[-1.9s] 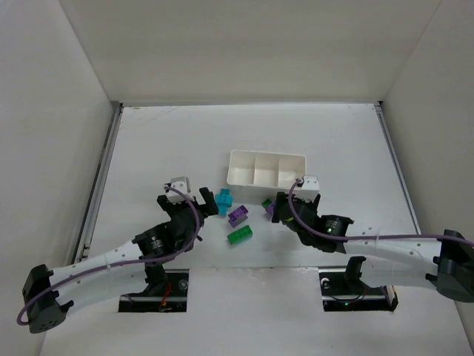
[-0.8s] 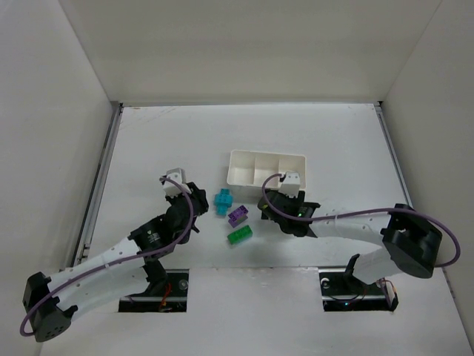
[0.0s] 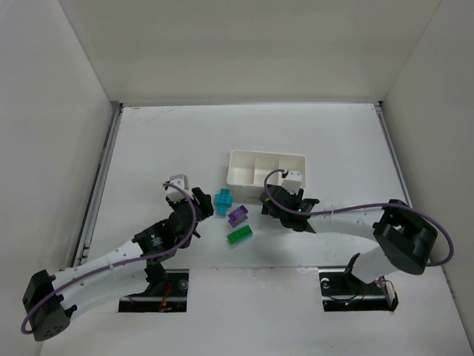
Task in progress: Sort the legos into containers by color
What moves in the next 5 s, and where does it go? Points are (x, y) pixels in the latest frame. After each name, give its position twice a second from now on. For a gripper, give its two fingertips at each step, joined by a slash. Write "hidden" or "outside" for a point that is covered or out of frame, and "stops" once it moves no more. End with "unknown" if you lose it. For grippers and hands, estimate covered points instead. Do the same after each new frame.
small green lego: hidden (267, 206) (268, 207) (267, 201) (265, 192) (253, 188) (249, 187) (243, 185) (238, 183) (232, 182) (238, 177)
small purple lego: hidden hidden hidden hidden (276, 186) (265, 182) (259, 181) hidden hidden hidden (261, 179)
robot's left gripper: (195, 197)/(208, 195) (194, 196)/(208, 194) (203, 198)/(211, 197) (208, 202)/(222, 202) (221, 200)/(236, 200) (235, 194)/(249, 195) (243, 187)/(253, 187) (242, 187)/(246, 187) (227, 188)/(231, 188) (230, 183)/(234, 183) (237, 178)/(241, 178)
robot's right gripper: (268, 204)/(286, 206) (274, 206)/(283, 206) (271, 204)/(286, 204) (273, 204)/(285, 204) (273, 189)/(281, 189) (263, 185)/(271, 184) (257, 184)/(265, 183) (263, 181)/(270, 181) (272, 170)/(280, 171) (263, 168)/(278, 169) (282, 185)/(284, 185)

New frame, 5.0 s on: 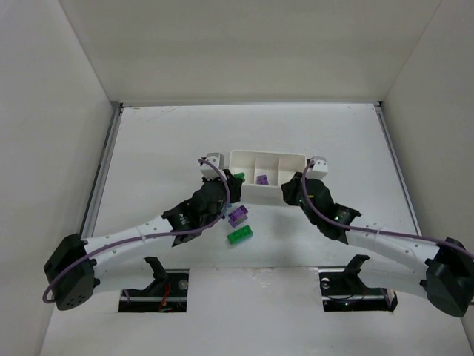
white three-compartment tray: (267, 175) (266, 171) (263, 166) stops
small green lego: (238, 177) (253, 172) (248, 165) (254, 159) hidden hidden hidden (286, 172) stops
small purple lego: (261, 179) (262, 178) (259, 173) hidden hidden (257, 171) hidden hidden (257, 171) stops
robot's left gripper: (237, 178)/(241, 178) (256, 173)/(260, 173) (244, 163)/(248, 163) (244, 159)/(249, 159) (278, 158)/(282, 159) (261, 159)/(265, 159) (282, 158)/(287, 159) (271, 157)/(285, 159) (209, 178)/(220, 176) (199, 193)/(211, 191) (196, 197)/(209, 195)
robot's right gripper: (282, 185)/(284, 185) (276, 194)/(279, 194) (257, 181)/(268, 182) (297, 168)/(301, 170) (314, 171)/(323, 177) (309, 172)/(319, 178) (310, 170)/(319, 177) (308, 174)/(313, 177) (237, 196)/(257, 192) (229, 210)/(250, 209) (228, 213)/(243, 212)

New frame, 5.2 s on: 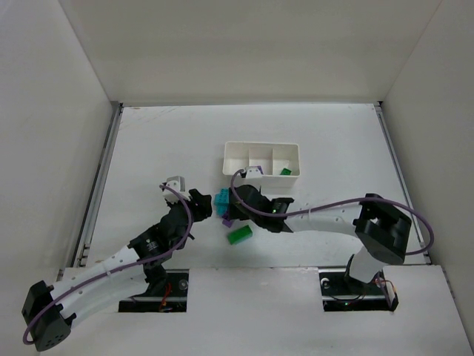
purple lego with pink side: (230, 220) (230, 220) (232, 220) (237, 219) (241, 218) (240, 213) (239, 199) (239, 186) (236, 176) (232, 172) (232, 171)
rounded purple lego: (230, 214) (230, 214) (230, 214) hidden hidden hidden hidden (252, 174) (249, 173) stops
robot's left gripper: (196, 197)/(209, 195) (195, 196)/(207, 194) (196, 198)/(208, 196) (197, 200)/(209, 197) (198, 200)/(210, 198) (198, 200)/(210, 198) (205, 196)/(217, 193) (223, 187)/(231, 184) (230, 184)/(236, 181) (230, 181)/(236, 177) (230, 179)/(234, 176)
robot's right gripper: (229, 207)/(243, 205) (225, 206)/(249, 201) (223, 212)/(241, 211) (231, 208)/(246, 208) (234, 208)/(245, 207) (236, 209)/(244, 208) (237, 190)/(246, 189) (244, 178)/(249, 180) (238, 171)/(240, 174) (236, 169)/(237, 173) (234, 168)/(234, 172)

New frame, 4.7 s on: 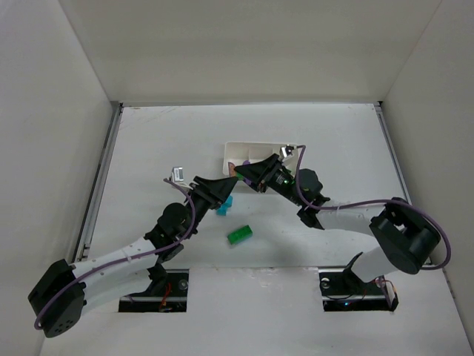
purple lego with pink side: (232, 171) (233, 171) (232, 165) (259, 152) hidden hidden hidden hidden (254, 161) stops
rounded purple lego: (247, 172) (248, 173) (269, 171) (294, 172) (297, 176) (300, 180) (299, 181) (293, 181) (286, 180) (270, 176) (259, 173)
small green lego: (239, 174) (240, 175) (261, 176) (285, 177) hidden hidden hidden hidden (276, 184) (262, 180) (252, 173)
robot's left gripper: (231, 180)/(236, 177) (231, 179)/(234, 177) (230, 173)/(234, 171) (255, 161)/(264, 160) (261, 163)/(270, 163) (257, 166)/(266, 166) (254, 164)/(263, 164) (252, 161)/(266, 161) (245, 172)/(258, 170) (242, 187)/(250, 184) (244, 182)/(250, 178)
robot's right gripper: (235, 168)/(235, 172) (237, 168)/(236, 172) (258, 168)/(259, 171) (283, 171)/(288, 173) (291, 181)/(297, 183) (291, 181)/(297, 184) (291, 182)/(297, 184) (290, 182)/(297, 184) (281, 182)/(287, 184) (257, 174)/(260, 177) (248, 165)/(248, 170)

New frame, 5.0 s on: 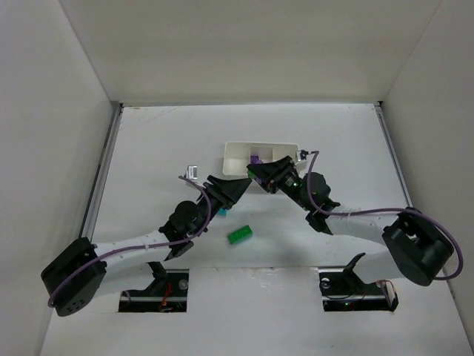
rounded purple lego: (258, 173) (256, 170) (255, 174) (254, 174) (254, 175) (253, 175) (258, 172) (263, 170) (266, 161) (266, 162) (267, 168)
small green lego: (252, 173) (249, 170) (247, 171) (247, 172) (247, 172) (245, 173) (239, 171) (233, 170) (233, 176) (238, 184) (253, 177)
robot's left gripper: (244, 182)/(250, 178) (245, 178)/(249, 174) (245, 176)/(248, 172) (245, 178)/(247, 175) (245, 177)/(247, 175) (242, 177)/(243, 175) (241, 177)/(242, 175) (235, 177)/(237, 175) (230, 180)/(233, 179) (232, 191)/(237, 190) (246, 182)/(252, 181)
robot's right gripper: (248, 165)/(248, 170) (245, 163)/(245, 167) (244, 165)/(243, 169) (244, 168)/(243, 173) (244, 168)/(243, 174) (247, 167)/(246, 174) (249, 171)/(250, 174) (258, 168)/(260, 171) (264, 160)/(269, 162) (261, 158)/(268, 160) (282, 158)/(286, 159)

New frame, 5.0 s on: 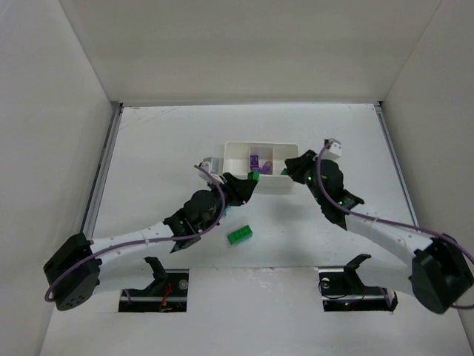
small green lego: (253, 177) hidden hidden (284, 172) stops
teal lego piece: (223, 201) (223, 201) (223, 201) (223, 201) (223, 201) (223, 201) (223, 201) (218, 201) (216, 200) stops
robot's left gripper: (248, 180)/(255, 180) (280, 161)/(289, 162) (283, 162)/(291, 164) (271, 157)/(287, 160) (202, 181)/(217, 177) (184, 201)/(199, 194) (189, 206)/(193, 204) (192, 210)/(196, 208) (194, 213)/(204, 207) (185, 206)/(194, 199) (184, 206)/(193, 199)
robot's right gripper: (288, 160)/(290, 161) (319, 175)/(322, 177) (317, 173)/(320, 176) (311, 173)/(317, 178) (252, 187)/(261, 185) (222, 205)/(239, 193) (219, 207)/(233, 194) (221, 203)/(226, 198) (217, 202)/(229, 193) (208, 201)/(220, 186) (214, 201)/(221, 193)

